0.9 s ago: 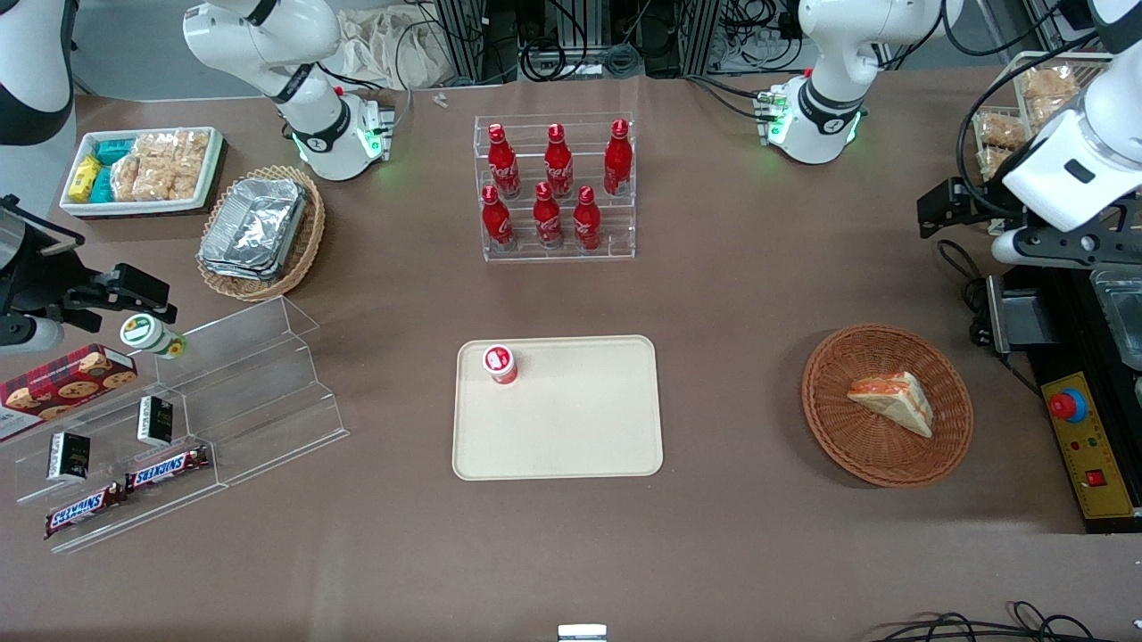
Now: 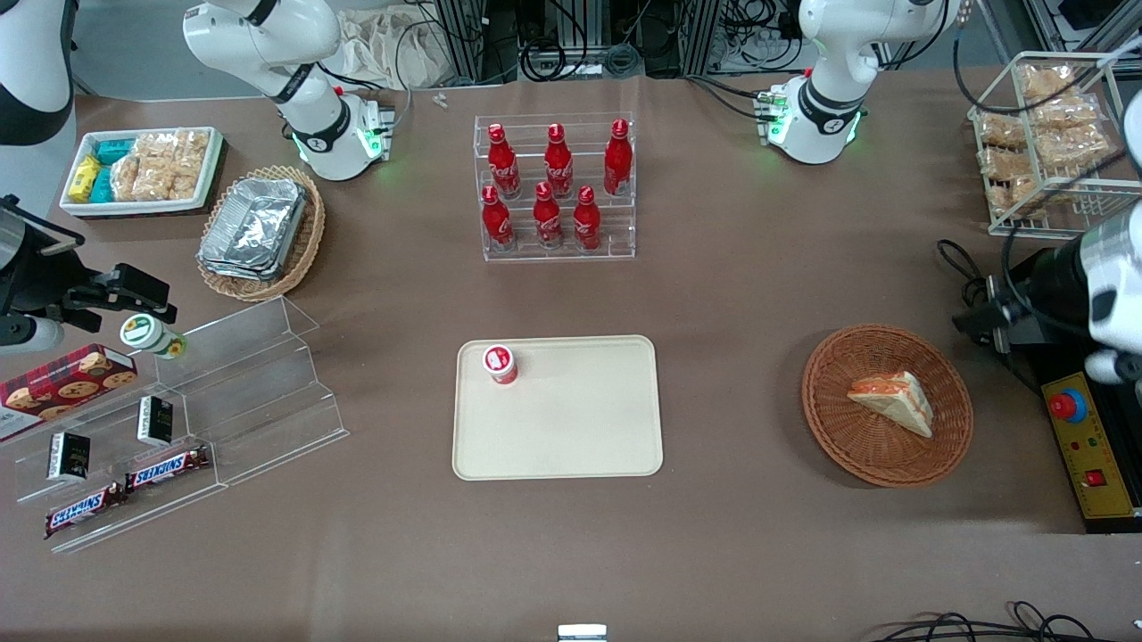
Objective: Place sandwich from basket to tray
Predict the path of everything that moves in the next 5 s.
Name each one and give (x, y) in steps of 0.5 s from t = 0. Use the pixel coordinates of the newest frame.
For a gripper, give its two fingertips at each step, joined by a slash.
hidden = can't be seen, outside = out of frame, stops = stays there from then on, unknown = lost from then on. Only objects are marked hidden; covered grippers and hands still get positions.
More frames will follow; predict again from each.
triangular sandwich: (896, 399) (896, 399) (896, 399) (899, 390) (903, 379) (902, 365) (746, 354) (667, 371) (644, 386) (637, 392) (637, 392)
gripper: (958, 327)/(1015, 297) (922, 419)/(951, 375) (911, 429)/(930, 382) (899, 422)/(916, 377) (901, 410)/(908, 391) (914, 364)/(920, 357) (742, 331)/(752, 331) (666, 349)/(675, 350) (641, 380)/(650, 380) (628, 384)/(650, 384) (624, 382)/(677, 373)

